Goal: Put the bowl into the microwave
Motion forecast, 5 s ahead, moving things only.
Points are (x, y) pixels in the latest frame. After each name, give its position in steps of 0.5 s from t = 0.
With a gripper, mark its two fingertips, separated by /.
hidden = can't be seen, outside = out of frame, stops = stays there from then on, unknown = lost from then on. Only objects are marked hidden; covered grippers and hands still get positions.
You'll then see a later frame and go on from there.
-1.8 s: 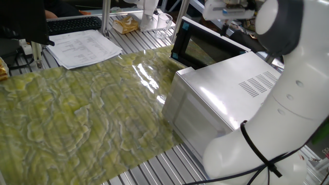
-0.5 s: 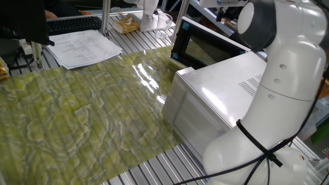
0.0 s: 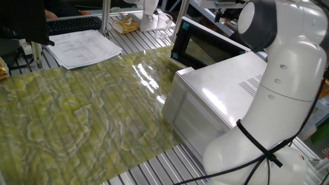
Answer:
microwave door: (208, 53) (208, 53) (208, 53) (208, 53) (208, 53) (207, 54) (206, 56) (205, 60) (204, 63) (204, 66) (205, 68)
gripper: (217, 22)/(217, 22) (215, 24)/(215, 24) (212, 26)/(212, 26) (211, 28)/(211, 28) (209, 29)/(209, 29) (209, 29)/(209, 29) (206, 31)/(206, 31) (205, 35)/(205, 35) (204, 38)/(204, 38) (202, 41)/(202, 41) (200, 44)/(200, 44)

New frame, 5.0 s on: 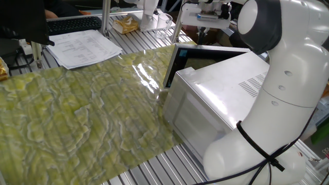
microwave door: (205, 68) (205, 68) (205, 68) (205, 68) (206, 70) (208, 75) (211, 80) stops
gripper: (201, 43)/(201, 43) (198, 44)/(198, 44) (199, 45)/(199, 45) (199, 45)/(199, 45) (199, 47)/(199, 47) (202, 54)/(202, 54) (210, 59)/(210, 59) (220, 62)/(220, 62) (218, 55)/(218, 55) (215, 41)/(215, 41) (210, 26)/(210, 26)

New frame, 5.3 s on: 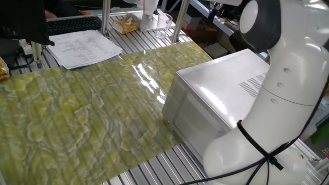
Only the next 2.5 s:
gripper: (209, 23)/(209, 23) (210, 23)/(210, 23) (203, 25)/(203, 25) (193, 29)/(193, 29) (186, 33)/(186, 33) (181, 35)/(181, 35)

